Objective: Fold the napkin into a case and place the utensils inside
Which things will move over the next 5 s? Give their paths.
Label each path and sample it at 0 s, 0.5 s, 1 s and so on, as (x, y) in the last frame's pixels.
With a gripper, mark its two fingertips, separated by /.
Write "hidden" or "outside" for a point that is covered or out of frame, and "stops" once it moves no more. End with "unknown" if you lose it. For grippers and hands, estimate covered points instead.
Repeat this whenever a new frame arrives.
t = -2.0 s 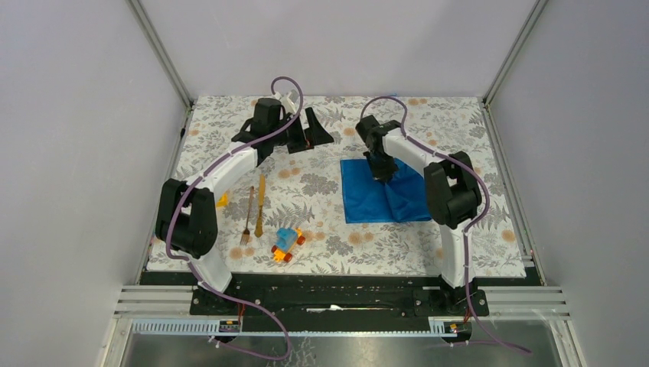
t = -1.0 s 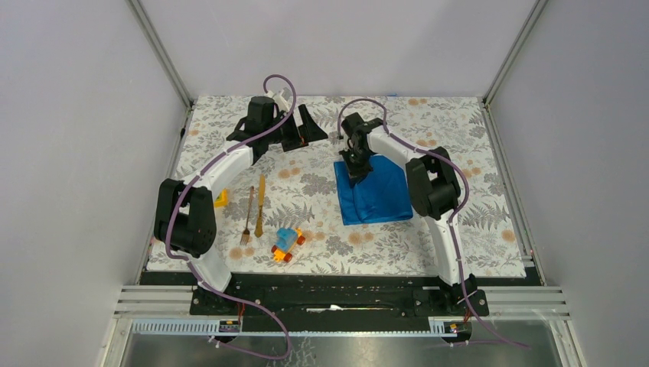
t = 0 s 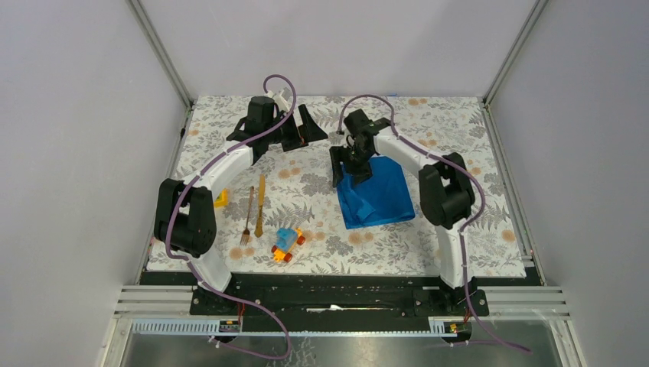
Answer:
blue napkin: (374, 193) (371, 192) (377, 193) (381, 178) (382, 160) (374, 162) (368, 166) stops
robot's left gripper: (308, 143)/(326, 135) (313, 146)/(332, 140) (321, 178)/(340, 173) (325, 161)/(344, 157) (336, 169)/(353, 164) (342, 180)/(350, 176) (322, 188)/(335, 181) (329, 189)/(334, 185) (328, 189)/(328, 189) stops
robot's right gripper: (334, 186)/(352, 185) (352, 191)/(368, 195) (357, 207)/(368, 209) (394, 184)/(410, 190) (400, 140)/(418, 146) (403, 160)/(413, 166) (402, 170)/(420, 186) (394, 186)/(404, 206) (390, 193)/(400, 206) (390, 199)/(397, 209) (393, 199)/(399, 208)

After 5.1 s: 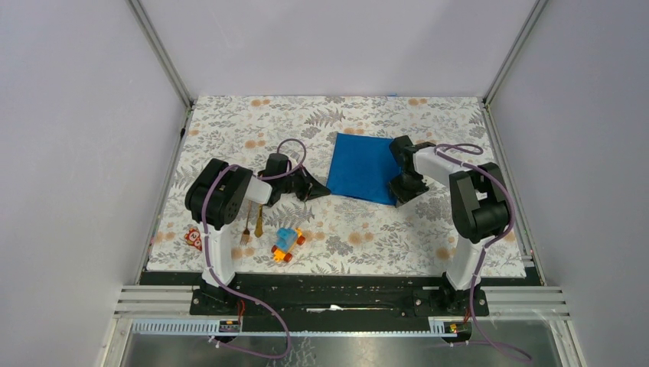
robot's left gripper: (331, 191)/(331, 191) (331, 192)/(331, 192) (339, 176)/(339, 176) (340, 180)/(340, 180) (345, 147)/(345, 147) (343, 178)/(343, 178) (343, 179)/(343, 179) (342, 192)/(342, 192) (339, 199)/(339, 199) stops
robot's right gripper: (393, 199)/(398, 206) (396, 201)/(396, 201) (401, 182)/(401, 182) (404, 177)/(404, 177) (404, 144)/(404, 144) (402, 161)/(402, 161) (401, 168)/(401, 168) (397, 179)/(414, 197) (402, 185)/(412, 198) (403, 188)/(409, 198) (403, 192)/(407, 198)

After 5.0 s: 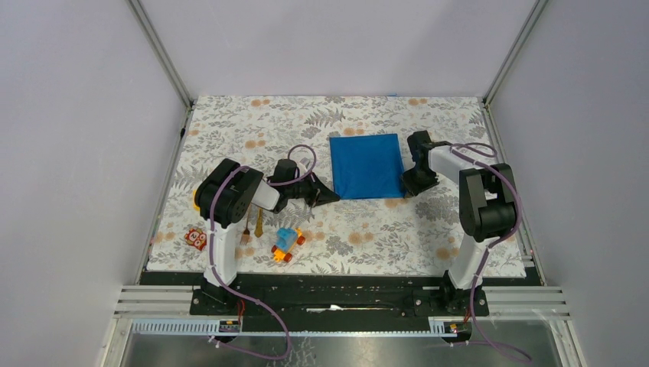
robot's left gripper: (340, 197)/(340, 197) (339, 198)/(339, 198) (339, 198)/(339, 198) (341, 194)/(341, 194) (333, 198)/(341, 189) (335, 197)/(335, 196) (335, 199)/(335, 199) (335, 198)/(335, 198) (335, 198)/(335, 198) (335, 199)/(335, 199) (337, 180)/(337, 180)
robot's right gripper: (403, 192)/(406, 197) (404, 193)/(404, 193) (406, 188)/(406, 188) (400, 182)/(400, 182) (394, 190)/(398, 195) (387, 186)/(406, 206) (394, 188)/(406, 198) (392, 196)/(403, 203) (398, 199)/(399, 199) (391, 192)/(391, 192) (386, 164)/(386, 164)

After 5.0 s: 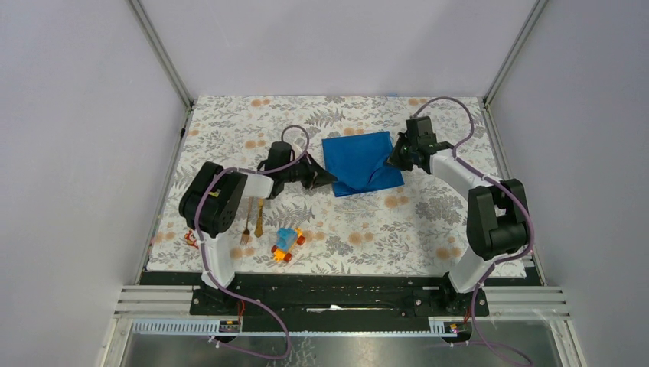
blue napkin: (362, 163) (363, 156) (362, 144) (363, 151) (363, 158) (362, 163) (364, 168) (367, 169) (367, 169) (364, 163) (362, 154)
robot's left gripper: (337, 178)/(337, 178) (334, 126)/(334, 126) (332, 104)/(332, 104) (327, 102)/(327, 102) (342, 153)/(342, 153) (342, 184)/(342, 184) (349, 187)/(349, 187) (354, 195)/(354, 195) (353, 198)/(353, 198) (331, 123)/(331, 123) (316, 100)/(316, 100)
robot's right gripper: (386, 163)/(386, 163) (391, 118)/(391, 118) (380, 86)/(380, 86) (380, 91)/(380, 91) (385, 130)/(385, 130) (392, 164)/(392, 164) (397, 166)/(397, 166) (401, 167)/(401, 167) (401, 171)/(401, 171) (389, 113)/(389, 113) (378, 88)/(378, 88)

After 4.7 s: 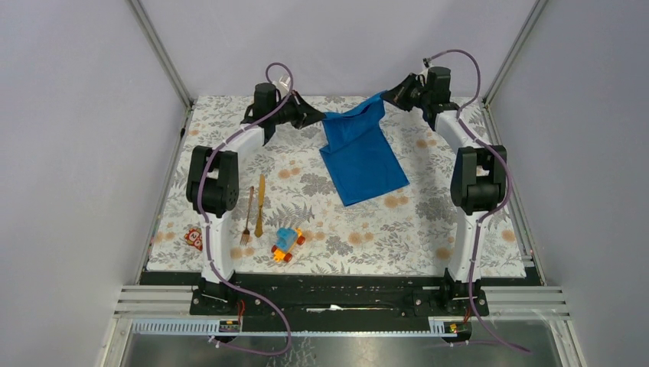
blue napkin: (363, 155) (361, 152) (363, 159) (365, 165) (367, 169) (369, 170) (367, 171) (366, 171) (363, 175) stops
robot's left gripper: (325, 115)/(325, 115) (315, 98)/(315, 98) (336, 142)/(336, 142) (347, 180)/(347, 180) (349, 194)/(349, 194) (354, 201)/(355, 200) (345, 213)/(353, 207) (335, 196)/(344, 187) (334, 184)/(342, 180) (323, 170)/(327, 168) (329, 196)/(330, 195)
robot's right gripper: (381, 96)/(381, 96) (377, 89)/(377, 89) (381, 123)/(381, 123) (396, 148)/(396, 148) (396, 162)/(396, 162) (402, 166)/(402, 166) (405, 175)/(406, 176) (404, 163)/(417, 170) (398, 190)/(402, 193) (370, 155)/(386, 164) (319, 148)/(329, 159)

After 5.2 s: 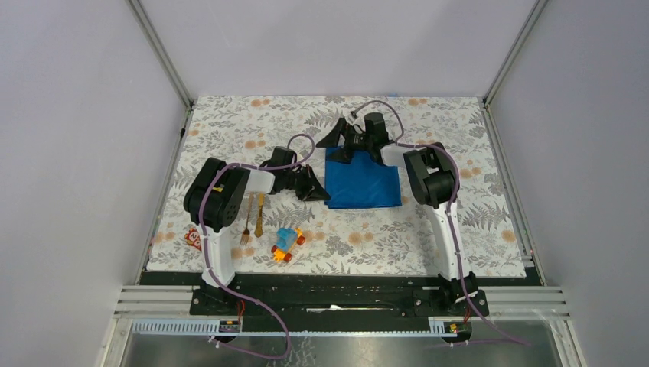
robot's right gripper: (317, 146)/(326, 157) (318, 131)/(328, 141) (363, 132)/(372, 144) (371, 142)/(379, 154) (393, 159)/(405, 168) (399, 190)/(407, 196) (399, 194)/(405, 200) (399, 195)/(407, 202) (398, 194)/(406, 201) (396, 195)/(403, 202) (397, 192)/(402, 197)

